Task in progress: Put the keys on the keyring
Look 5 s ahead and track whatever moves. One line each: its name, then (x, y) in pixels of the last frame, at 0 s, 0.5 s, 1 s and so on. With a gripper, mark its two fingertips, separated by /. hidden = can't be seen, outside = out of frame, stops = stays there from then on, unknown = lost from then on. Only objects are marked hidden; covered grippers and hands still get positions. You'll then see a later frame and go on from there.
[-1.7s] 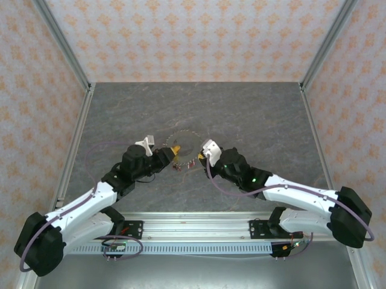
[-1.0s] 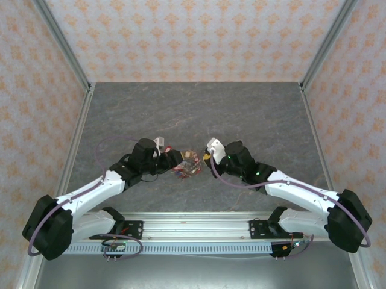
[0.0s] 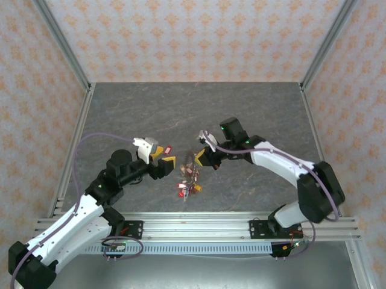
robot's left gripper: (163, 149)/(175, 158) (166, 152)/(176, 161) (178, 163)/(182, 170) (180, 161)/(184, 167) (172, 156)/(177, 163) (181, 164)/(185, 172) (186, 163)/(189, 171) (187, 153)/(191, 160) (189, 152)/(194, 160) (188, 151)/(194, 159) (184, 147)/(190, 154)
robot's right gripper: (196, 160)/(196, 160) (196, 162)/(196, 162) (197, 164)/(197, 164) (189, 148)/(189, 148) (198, 164)/(198, 164) (197, 161)/(197, 161) (195, 165)/(195, 165) (196, 166)/(196, 166) stops

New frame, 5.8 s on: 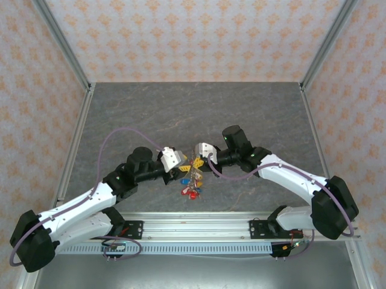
large keyring with tagged keys: (193, 176) (192, 175) (193, 175) (194, 176) (194, 177) (194, 178) (194, 178) (194, 178) (194, 178) (193, 174) (180, 160)
robot's left gripper: (187, 159)/(190, 166) (191, 163)/(193, 169) (193, 165)/(194, 168) (194, 168)/(194, 168) (194, 168)/(194, 168) (194, 168)/(194, 168) (195, 168)/(196, 170) (195, 167)/(196, 170) (196, 167)/(196, 169) (196, 166)/(196, 166) (177, 148)/(177, 148)
robot's right gripper: (194, 165)/(194, 165) (194, 166)/(194, 166) (194, 166)/(194, 166) (196, 168)/(196, 168) (197, 169)/(197, 168) (198, 168)/(198, 168) (198, 168)/(198, 168) (198, 168)/(198, 168) (198, 168)/(198, 168) (199, 168)/(199, 164) (204, 139)/(207, 137)

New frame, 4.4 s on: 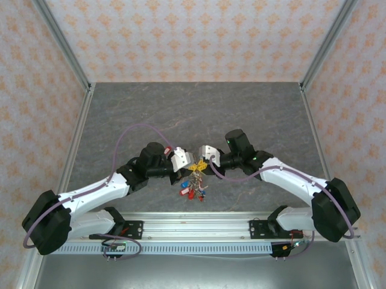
large keyring with tagged keys: (195, 178) (185, 160) (157, 159) (148, 154) (145, 154) (154, 153) (169, 159) (177, 163) (185, 169) (188, 171) (189, 172)
key with red tag: (166, 151) hidden (166, 151) (166, 151) (167, 152) (185, 158) (217, 166) (225, 169) stops
robot's left gripper: (196, 167)/(196, 167) (182, 151)/(182, 151) (154, 142)/(154, 142) (135, 137)/(135, 137) (136, 139)/(136, 139) (146, 141)/(146, 141) (164, 142)/(164, 142) (179, 155)/(179, 155) (188, 161)/(188, 161) (191, 163)/(191, 163) (192, 162)/(192, 162)
robot's right gripper: (198, 168)/(198, 167) (202, 143)/(206, 139) (192, 131)/(196, 130) (166, 143)/(170, 143) (161, 149)/(165, 149) (179, 156)/(182, 156) (222, 165)/(225, 166) (222, 158)/(228, 158) (223, 165)/(229, 166) (222, 166)/(226, 167) (223, 168)/(226, 169)

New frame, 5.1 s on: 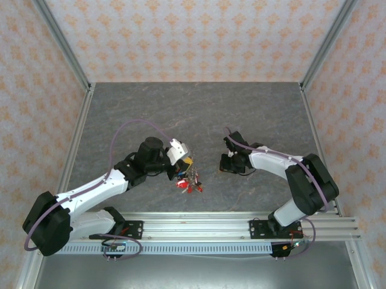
key with red tag: (225, 169) hidden hidden hidden (223, 170) (223, 170) (223, 169) (221, 161) (219, 162) (220, 170) (221, 173)
robot's right gripper: (223, 168)/(226, 169) (222, 169)/(225, 170) (223, 170)/(225, 170) (222, 169)/(224, 170) (220, 169)/(223, 170) (222, 170)/(223, 170) (222, 170)/(223, 170) (220, 154)/(220, 154) (218, 163)/(218, 163) (219, 170)/(221, 171) (219, 171)/(222, 171)

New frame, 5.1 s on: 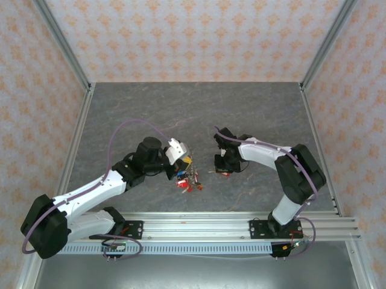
large keyring with tagged keys: (189, 172) (189, 172) (189, 172) (189, 172) (189, 172) (189, 172) (194, 174) (198, 177) stops
key with red tag: (221, 173) (221, 173) (221, 173) (221, 173) (221, 172) (222, 166) (217, 165) (211, 167) (207, 170) (204, 168) (203, 167)
robot's left gripper: (191, 161)/(191, 161) (191, 161)/(191, 161) (191, 161)/(191, 161) (191, 161)/(191, 161) (191, 161)/(191, 161) (191, 161)/(191, 161) (194, 165)/(194, 165) (199, 168)/(199, 168) stops
robot's right gripper: (219, 171)/(222, 171) (220, 171)/(222, 171) (220, 171)/(222, 171) (220, 171)/(222, 172) (221, 171)/(221, 171) (217, 158)/(217, 158) (215, 157)/(215, 157) (211, 162)/(211, 162) (206, 166)/(206, 166) (204, 165)/(204, 165) (202, 163)/(202, 163)

